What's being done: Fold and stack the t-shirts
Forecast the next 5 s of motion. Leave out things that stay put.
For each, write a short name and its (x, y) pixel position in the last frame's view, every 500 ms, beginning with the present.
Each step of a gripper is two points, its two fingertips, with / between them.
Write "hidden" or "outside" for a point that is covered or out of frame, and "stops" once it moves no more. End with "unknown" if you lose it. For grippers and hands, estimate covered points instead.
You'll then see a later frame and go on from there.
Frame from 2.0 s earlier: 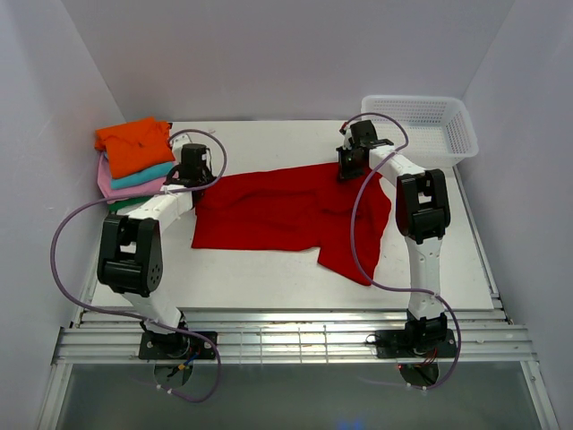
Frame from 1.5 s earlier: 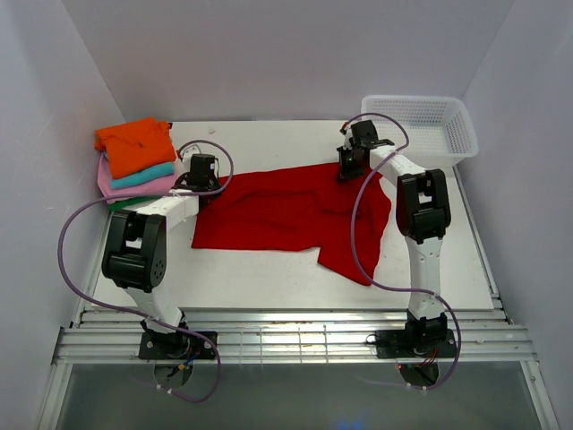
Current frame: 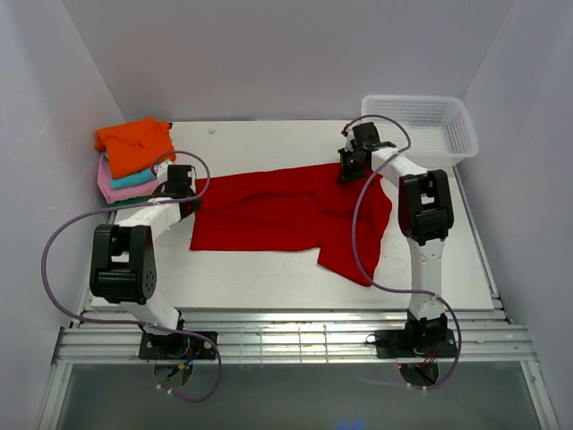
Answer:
robot's left gripper: (193, 208)/(193, 208) (210, 203)/(210, 203) (193, 250)/(193, 250) (184, 248)/(195, 241) (190, 253)/(198, 248) (194, 252)/(197, 250) (197, 252)/(197, 252) (184, 256)/(198, 247) (181, 252)/(202, 239) (184, 252)/(202, 241) (194, 244)/(195, 242)
robot's right gripper: (340, 181)/(341, 181) (351, 171)/(359, 170) (337, 221)/(345, 218) (340, 240)/(351, 237) (344, 244)/(356, 241) (351, 259)/(364, 257) (355, 277)/(370, 274) stops

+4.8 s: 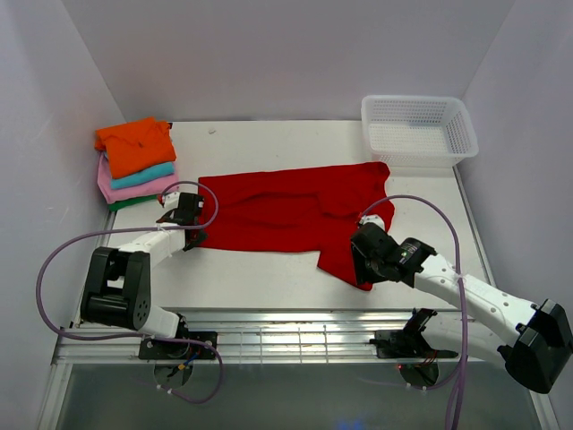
red t-shirt: (303, 216) (303, 216) (303, 216) (303, 216) (303, 217) (304, 219) (301, 216) (299, 212) (297, 207) (296, 203) (296, 202)
robot's left gripper: (190, 246)/(197, 241) (195, 243)/(195, 243) (197, 245)/(197, 245) (197, 247)/(197, 247) (200, 248)/(200, 248) (201, 250)/(201, 250) (200, 252)/(200, 252) (205, 226)/(205, 226) (200, 217)/(200, 217) (200, 208)/(200, 208) (199, 209)/(199, 209)
robot's right gripper: (358, 277)/(373, 274) (358, 284)/(375, 282) (361, 290)/(378, 289) (359, 288)/(372, 287) (368, 291)/(369, 291) (373, 292)/(374, 292) (365, 270)/(366, 270) (365, 232)/(366, 232) (365, 202)/(365, 202) (366, 188)/(367, 187) (375, 181)/(376, 181)

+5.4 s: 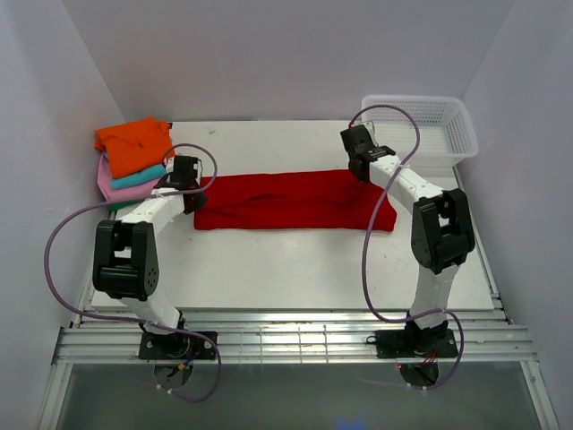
red t-shirt: (296, 201) (297, 200) (297, 200) (297, 200) (297, 200) (297, 200) (296, 200) (295, 200) (294, 200) (292, 197) (280, 199)
robot's left gripper: (198, 207)/(198, 207) (200, 202)/(202, 201) (176, 175)/(199, 163) (221, 209)/(238, 202) (223, 216)/(241, 209) (223, 218)/(240, 211) (223, 217)/(240, 211) (212, 216)/(230, 209) (211, 218)/(228, 213) (218, 224)/(219, 223) (220, 245)/(222, 244)
robot's right gripper: (376, 174)/(377, 174) (374, 173)/(374, 173) (371, 161)/(386, 158) (344, 198)/(355, 196) (337, 202)/(345, 200) (338, 188)/(339, 188) (331, 176)/(340, 173) (350, 179)/(361, 177) (359, 218)/(363, 217) (356, 211)/(357, 210) (345, 187)/(346, 187)

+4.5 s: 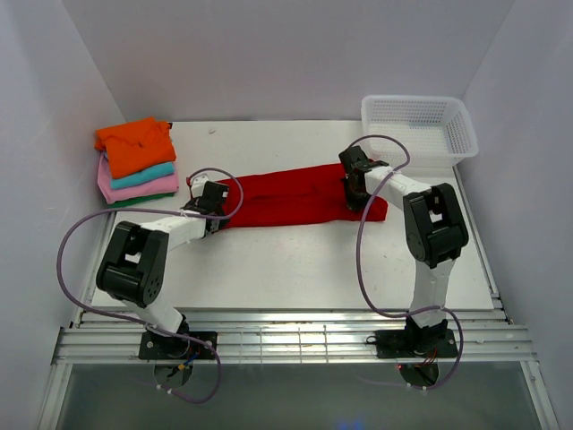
red t-shirt: (292, 197) (279, 199) (270, 202) (276, 209) (278, 211) (278, 211) (277, 214) (279, 219) stops
robot's left gripper: (218, 226)/(219, 225) (222, 247)/(223, 246) (243, 276)/(261, 264) (277, 263)/(302, 257) (264, 240)/(264, 240) (258, 262)/(258, 262) (261, 271)/(261, 271) (292, 278)/(292, 278) (297, 275)/(297, 275) (283, 224)/(316, 226) (235, 279)/(266, 277)
robot's right gripper: (356, 210)/(357, 209) (344, 185)/(345, 185) (333, 170)/(338, 169) (334, 163)/(341, 161) (335, 158)/(336, 158) (321, 179)/(322, 179) (315, 176)/(316, 176) (304, 169)/(305, 169) (299, 165)/(300, 165) (321, 125)/(336, 120) (329, 254)/(343, 250)

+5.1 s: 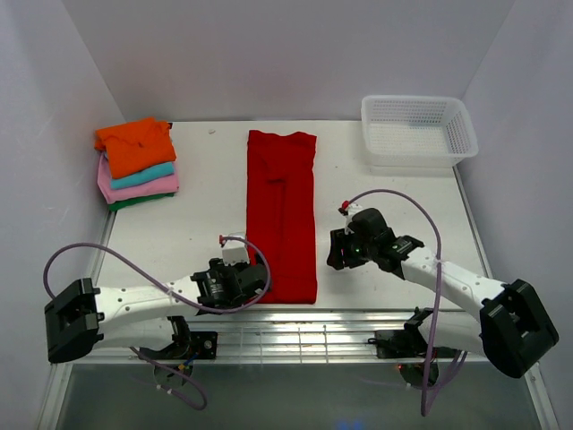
red t-shirt: (281, 218) (281, 218) (281, 218) (281, 218) (281, 218) (281, 219) (281, 218) (281, 212) (281, 199) (281, 191) (281, 187)
robot's left gripper: (233, 280)/(264, 277) (234, 294)/(262, 290) (248, 296)/(274, 292) (246, 305)/(272, 300) (245, 305)/(271, 300) (253, 307)/(255, 307) (255, 306)/(256, 306) (255, 281)/(255, 281) (256, 249)/(257, 248) (261, 219)/(261, 219) (259, 209)/(259, 209)
robot's right gripper: (328, 261)/(342, 257) (322, 287)/(336, 284) (304, 291)/(317, 288) (308, 297)/(322, 293) (305, 295)/(319, 291) (312, 296)/(313, 296) (314, 295)/(315, 295) (303, 273)/(303, 273) (307, 241)/(308, 241) (302, 211)/(303, 211) (305, 198)/(305, 198)

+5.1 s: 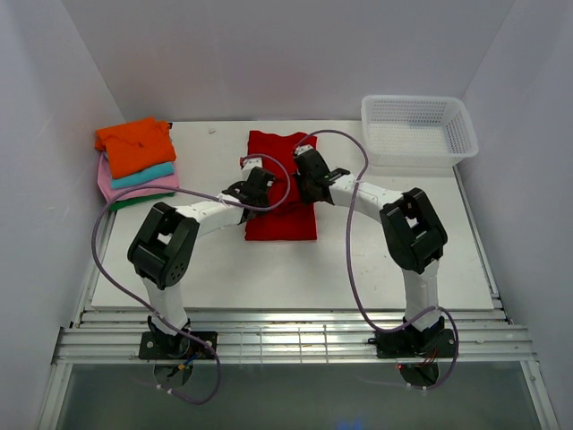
red t-shirt: (281, 186) (281, 186) (281, 186) (281, 187) (284, 192) (286, 211) (282, 226) stops
robot's left gripper: (260, 208)/(261, 208) (238, 177)/(266, 170) (272, 215)/(272, 215) (278, 227)/(278, 227) (285, 237)/(285, 237) (289, 261)/(289, 261) (268, 279)/(279, 278) (229, 283)/(259, 274) (221, 290)/(250, 280) (231, 282)/(260, 275) (250, 281)/(256, 279)
robot's right gripper: (305, 197)/(306, 197) (312, 176)/(325, 172) (297, 201)/(298, 201) (287, 209)/(287, 209) (284, 197)/(284, 197) (297, 186)/(301, 185) (318, 239)/(333, 235) (316, 270)/(332, 267) (304, 276)/(319, 273) stops

